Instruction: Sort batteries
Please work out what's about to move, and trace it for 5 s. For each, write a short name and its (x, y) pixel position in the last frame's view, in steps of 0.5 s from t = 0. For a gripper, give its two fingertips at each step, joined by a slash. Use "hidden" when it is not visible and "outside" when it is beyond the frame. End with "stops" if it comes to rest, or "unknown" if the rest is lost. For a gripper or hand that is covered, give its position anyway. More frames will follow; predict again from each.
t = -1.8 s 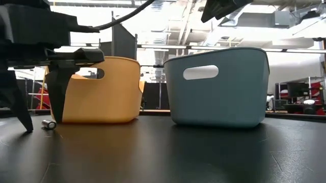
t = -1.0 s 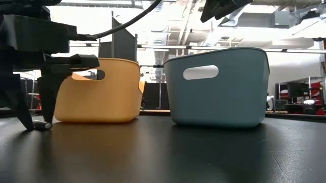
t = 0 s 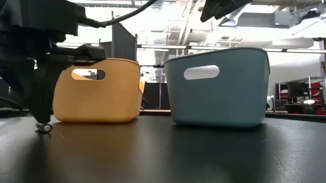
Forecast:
black and copper battery: (44, 127) (53, 126) (77, 125) (98, 125) (102, 125) (101, 125) (88, 126) (52, 128) stops
orange plastic basket: (96, 90) (96, 90) (96, 90) (101, 91) (104, 91) stops
left gripper: (41, 123)/(47, 122) (37, 127)/(47, 125) (50, 123)/(66, 118) (81, 125)/(96, 119) (94, 128)/(105, 124) (94, 128)/(102, 125) (90, 126)/(97, 123) (80, 121)/(87, 119) (54, 128)/(75, 123) (28, 135)/(63, 127) (40, 134)/(59, 128)

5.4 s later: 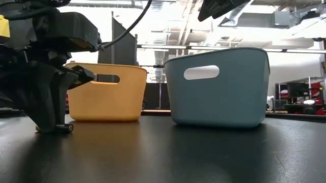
black and copper battery: (55, 128) (55, 128) (54, 127) (52, 126) (71, 85) (100, 44) hidden hidden hidden hidden hidden
left gripper: (48, 132)/(60, 129) (48, 132)/(60, 129) (48, 132)/(60, 129) (45, 131)/(57, 128) (65, 89)/(73, 86) (98, 47)/(102, 44) (110, 48)/(112, 46) (95, 52)/(98, 50) (84, 51)/(88, 49) (78, 55)/(82, 53) (73, 62)/(76, 58)
right gripper: (199, 20)/(202, 21) (199, 20)/(202, 21) (199, 20)/(202, 21) (199, 20)/(202, 21) (199, 20)/(202, 21) (199, 20)/(202, 21) (199, 20)/(202, 21) (180, 21)/(182, 21) (143, 24)/(146, 27) (123, 52)/(126, 54) (112, 81)/(113, 80)

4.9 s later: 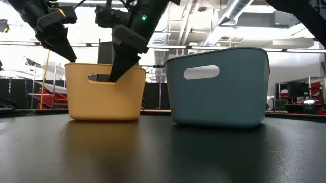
orange plastic basket: (105, 92) (104, 90) (102, 86) (97, 83) stops
teal plastic basket: (218, 87) (218, 87) (218, 87) (218, 87) (218, 87) (218, 87) (218, 87) (219, 86) (214, 86) (209, 87) (207, 87)
right gripper: (112, 82)/(113, 80) (112, 77)/(114, 77) (109, 68)/(113, 68) (103, 45)/(117, 49) (161, 23)/(167, 26) (197, 51)/(195, 50) (193, 76)/(189, 73) (201, 80)/(194, 77) (213, 78)/(203, 75) (219, 77)/(205, 74) (215, 77)/(198, 73)

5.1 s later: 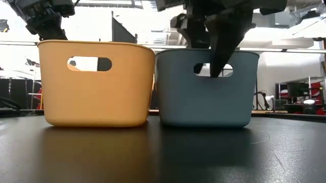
left gripper: (67, 63)/(71, 60) (80, 34)/(82, 32) (82, 22)/(84, 20) (78, 37)/(80, 35) (80, 41)/(82, 40) stops
right gripper: (214, 77)/(197, 73) outside outside (241, 23)/(243, 25) (249, 34)/(250, 36) (252, 47)/(253, 49) (251, 51)/(253, 52) stops

